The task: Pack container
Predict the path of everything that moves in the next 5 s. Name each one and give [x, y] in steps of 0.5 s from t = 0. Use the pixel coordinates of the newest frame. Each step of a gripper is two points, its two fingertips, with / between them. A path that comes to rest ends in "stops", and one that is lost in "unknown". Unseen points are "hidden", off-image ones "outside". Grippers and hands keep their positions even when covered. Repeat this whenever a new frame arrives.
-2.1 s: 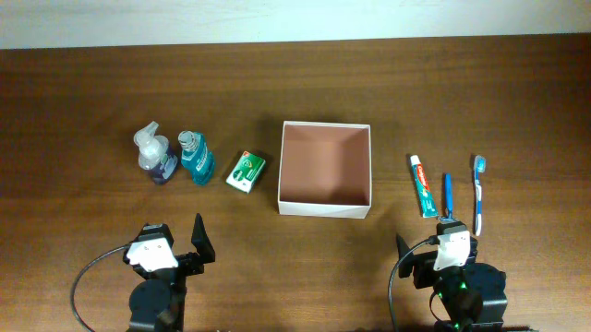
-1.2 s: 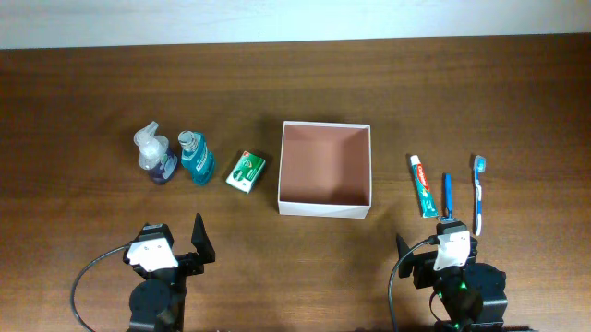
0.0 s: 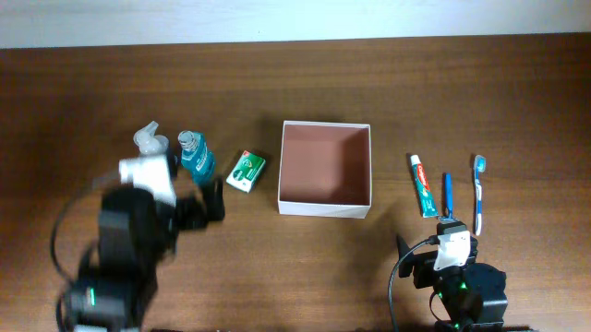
teal mouthwash bottle: [197, 158] [197, 158] [195, 158] [226, 150] [296, 132] [343, 154] [356, 155] stops
robot's left gripper: [171, 183]/[219, 176] [168, 122]/[215, 121] [173, 149]/[205, 148] [193, 154]/[207, 154] [288, 115]/[304, 120] [339, 148]/[352, 155] [331, 141]/[362, 161] [249, 94]/[291, 107] [131, 120]/[174, 119] [136, 152]/[171, 151] [148, 153]/[162, 153]

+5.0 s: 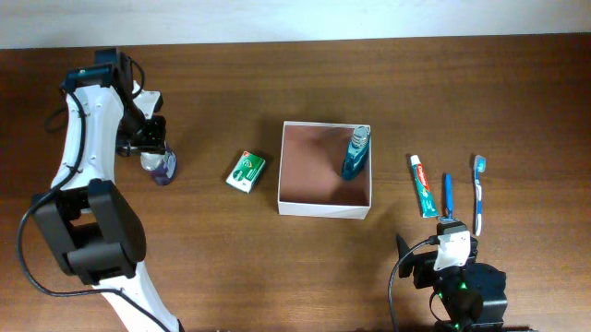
clear pump bottle with purple liquid: [157, 158] [166, 154] [252, 148] [321, 144] [329, 145] [335, 142] stops
green and white soap box: [246, 172] [246, 172] [246, 172] [246, 172] hidden [246, 172] [246, 172] [246, 172] [241, 176] [244, 155] [279, 144]
robot's left gripper: [150, 153]/[161, 153] [156, 153]/[167, 152] [258, 112]/[275, 118] [319, 136]/[334, 141] [311, 131]/[344, 143] [264, 115]/[309, 129] [200, 148]/[242, 153] [221, 172]/[255, 181] [233, 176]/[250, 181] [227, 163]/[247, 167] [282, 138]/[304, 141]

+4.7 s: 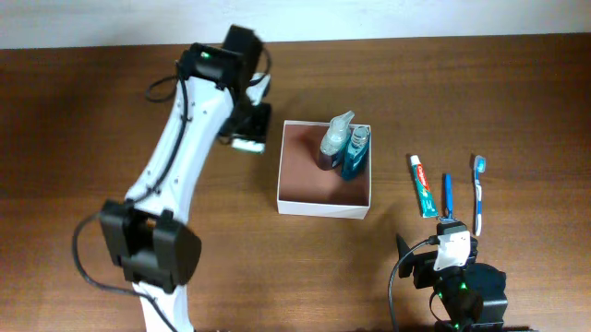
green and white soap box: [250, 134] [305, 153] [304, 171] stops
Colgate toothpaste tube: [423, 187] [423, 187] [423, 187] [423, 187] [423, 187] [423, 187] [423, 187] [423, 187] [423, 187] [426, 192] [357, 177]
robot's left gripper: [245, 135]/[267, 139] [295, 154]/[317, 157] [275, 156]/[318, 158] [197, 120]/[253, 121] [93, 123]/[166, 116] stops
robot's right gripper: [398, 237]/[442, 228] [398, 237]/[442, 228] [398, 237]/[442, 227] [398, 237]/[442, 228] [380, 235]/[416, 221] [406, 202]/[450, 207] [409, 152]/[446, 158] [410, 173]/[433, 177] [415, 185]/[425, 187] [422, 186]/[424, 187] [348, 174]/[348, 174]

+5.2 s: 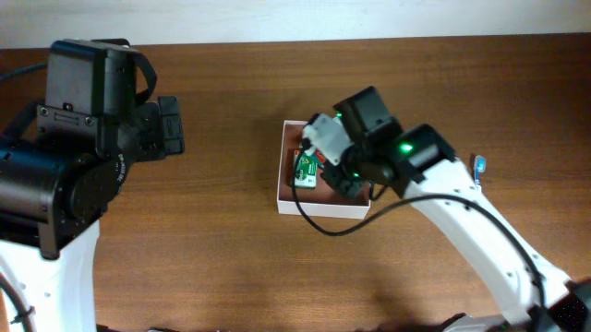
blue disposable razor: hidden hidden [448, 197] [448, 197] [448, 197] [442, 199] [425, 190] [362, 184] [337, 188] [331, 196] [328, 199]
robot's right gripper: [328, 170]/[328, 170] [323, 180]/[327, 166] [366, 153]/[410, 134] [435, 149]/[471, 158] [432, 170]/[456, 180] [439, 183]/[444, 185] [433, 175]/[433, 175] [333, 178]/[333, 177] [313, 172]/[317, 157] [388, 129]/[421, 117] [460, 167]/[490, 180]

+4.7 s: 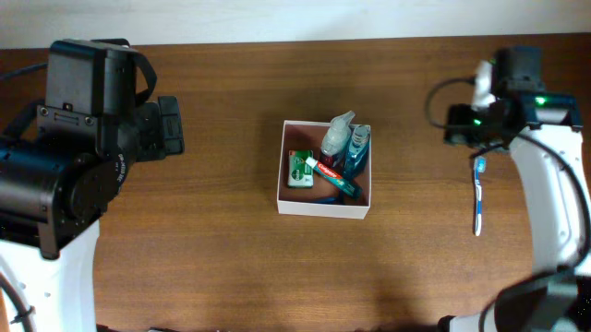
blue and white toothbrush: [478, 195] [476, 193] [473, 192] [421, 162] [349, 152] [322, 177] [320, 189] stops
robot's right gripper: [447, 135]/[479, 141] [462, 179]/[490, 193] [469, 194]/[469, 194] [440, 151]/[440, 151] [333, 160]/[333, 160] [320, 180]/[330, 154] [323, 138]/[367, 100] [354, 163]/[403, 131] [446, 193]/[517, 162] [395, 242]/[440, 221] [386, 245]/[427, 226]

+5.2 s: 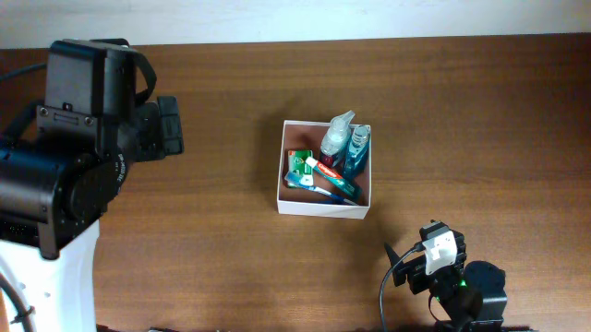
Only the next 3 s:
robot's left gripper: [91, 123]/[165, 116] [91, 123]/[165, 116] [51, 100]/[125, 81] [115, 205]/[170, 196] [140, 233]/[188, 225] stops

